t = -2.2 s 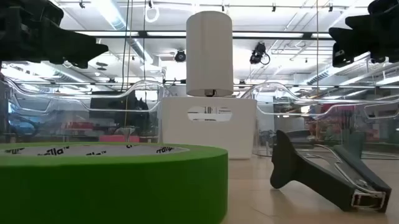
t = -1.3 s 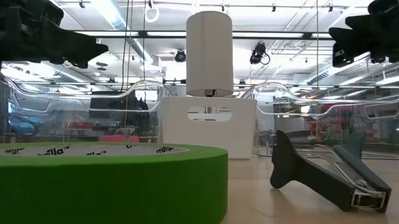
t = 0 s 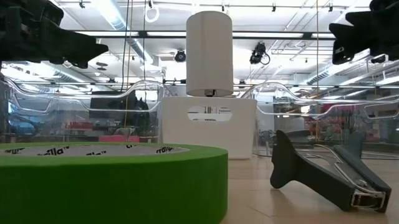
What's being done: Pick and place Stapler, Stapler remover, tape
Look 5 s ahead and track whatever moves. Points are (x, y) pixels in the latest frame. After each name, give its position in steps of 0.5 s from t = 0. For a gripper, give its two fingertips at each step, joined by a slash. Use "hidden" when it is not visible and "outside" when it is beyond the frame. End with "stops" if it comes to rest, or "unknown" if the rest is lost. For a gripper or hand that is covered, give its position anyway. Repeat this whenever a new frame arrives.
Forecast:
black stapler: (291, 139) (291, 139) (291, 139) (291, 139) (291, 139) (291, 139) (291, 139) (291, 139) (291, 139) (291, 131) (291, 110)
robot's left gripper: (107, 48)/(96, 41) (107, 47)/(96, 40) (107, 48)/(96, 39) (109, 47)/(101, 39) (111, 47)/(105, 38) stops
robot's right gripper: (345, 17)/(330, 27) (344, 6)/(329, 18) (339, 6)/(326, 19) (313, 45)/(316, 49) (295, 79)/(300, 77) (295, 119)/(300, 112) (290, 131)/(293, 125) (290, 137)/(293, 131) (295, 144)/(296, 141) (292, 129)/(292, 127) (274, 99)/(275, 99)

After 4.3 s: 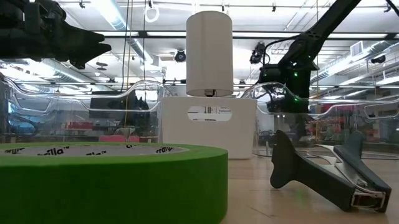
black stapler: (291, 139) (291, 118) (291, 98) (293, 94) (294, 110) (292, 129) (288, 138) stops
robot's left gripper: (111, 47)/(104, 38) (111, 47)/(104, 38) (111, 47)/(104, 38) (111, 47)/(104, 38) (111, 47)/(104, 38) (111, 47)/(104, 38) (111, 48)/(104, 37) (108, 32)/(96, 15) (122, 4)/outside (25, 29)/(8, 3) outside
robot's right gripper: (295, 142)/(296, 139) (282, 110)/(282, 109) (287, 91)/(286, 91) (303, 89)/(299, 90) (300, 113)/(297, 112) (300, 121)/(294, 118) (297, 122)/(290, 117) (287, 105)/(281, 105) (254, 62)/(253, 65) (263, 67)/(262, 71) (268, 55)/(265, 63)

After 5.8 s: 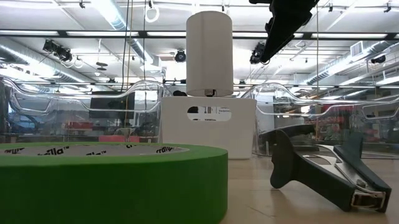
pink and white stapler: hidden hidden hidden hidden hidden hidden hidden (23, 30) (92, 8) (120, 5) (131, 5)
robot's left gripper: outside outside outside outside outside outside outside (13, 10)/outside outside outside outside
robot's right gripper: (267, 54)/(264, 61) (267, 54)/(264, 61) (267, 54)/(264, 61) (267, 54)/(264, 61) (266, 53)/(264, 61) (263, 51)/(262, 59) (268, 44)/(265, 58) (266, 58)/(263, 69) (234, 44)/(230, 60) outside/(192, 18) outside

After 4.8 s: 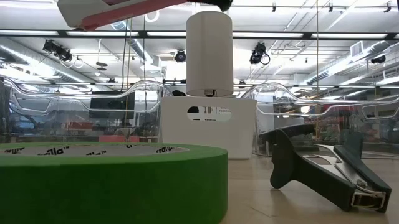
pink and white stapler: (130, 6) (134, 5) (138, 4) (159, 11) (194, 19) (262, 22) (310, 38) (322, 69) (323, 90) (318, 104) (315, 110)
robot's right gripper: outside outside outside outside outside outside (320, 20)/(318, 25) (329, 53)/(327, 59) (329, 76)/(327, 81) (321, 86)/(320, 90) (318, 95)/(317, 99)

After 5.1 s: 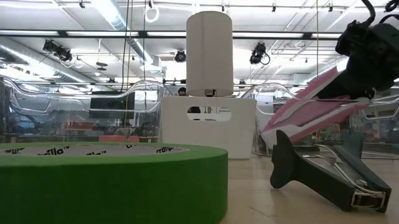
pink and white stapler: (314, 111) (313, 130) stops
robot's right gripper: (319, 95)/(318, 101) (319, 92)/(317, 101) (343, 27)/(328, 47) outside outside outside outside outside outside outside outside

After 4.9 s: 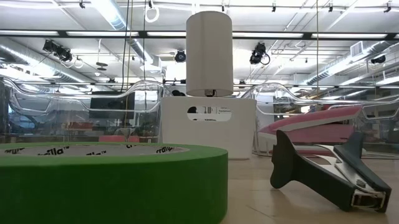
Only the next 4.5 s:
green tape roll: hidden hidden (296, 16) (220, 45) (212, 81) (209, 103) hidden hidden hidden hidden
robot's right gripper: outside outside outside (215, 25)/(215, 32) (204, 70)/(205, 74) (203, 94)/(204, 97) (203, 91)/(206, 102) (195, 61)/(195, 76) outside outside

